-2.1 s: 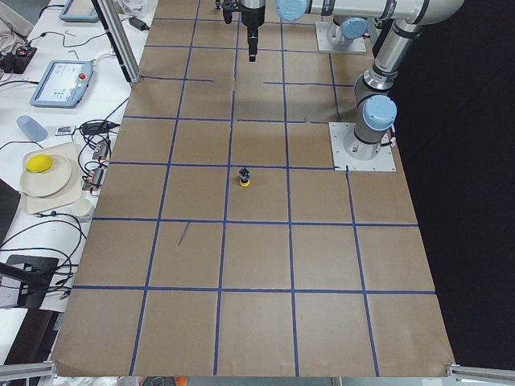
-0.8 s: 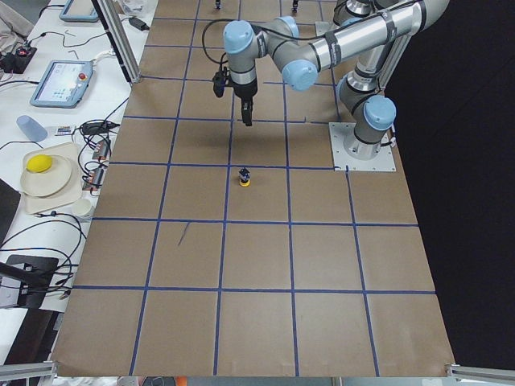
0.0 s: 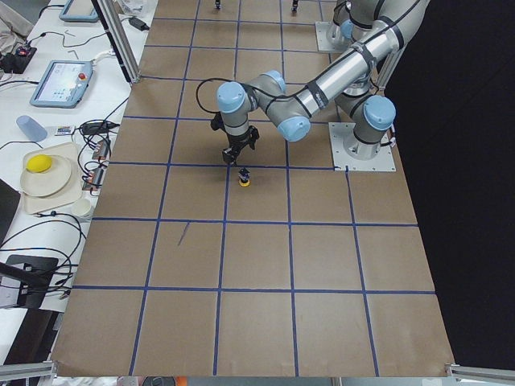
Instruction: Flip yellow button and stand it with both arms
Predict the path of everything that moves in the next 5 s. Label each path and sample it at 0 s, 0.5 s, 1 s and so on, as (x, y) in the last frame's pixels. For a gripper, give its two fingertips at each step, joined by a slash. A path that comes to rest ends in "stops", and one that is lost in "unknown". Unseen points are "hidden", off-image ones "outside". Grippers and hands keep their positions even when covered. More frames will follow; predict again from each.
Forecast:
yellow and black push button: (245, 177) (245, 177) (245, 177) (245, 177) (243, 163) (240, 122) (236, 81) hidden hidden hidden hidden
robot gripper: (230, 164)/(253, 150) (233, 170)/(252, 158) (235, 176)/(252, 166) (239, 178)/(250, 171) (241, 162)/(246, 159) (238, 122)/(243, 120) (235, 82)/(240, 81) (239, 55)/(244, 55) (244, 32)/(250, 31) (250, 8)/(256, 7) (251, 2)/(257, 1)

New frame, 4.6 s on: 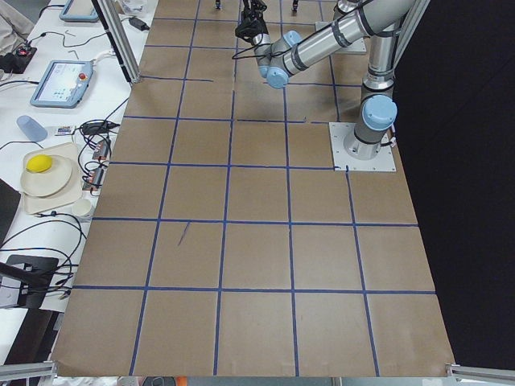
robot gripper: (251, 2)/(257, 1) (251, 2)/(257, 1) (251, 2)/(258, 1) (251, 2)/(258, 1) (249, 2)/(261, 1) (244, 4)/(266, 0) (247, 10)/(267, 1) (251, 32)/(262, 21) (255, 49)/(258, 37) (255, 54)/(258, 42) (256, 58)/(257, 47)

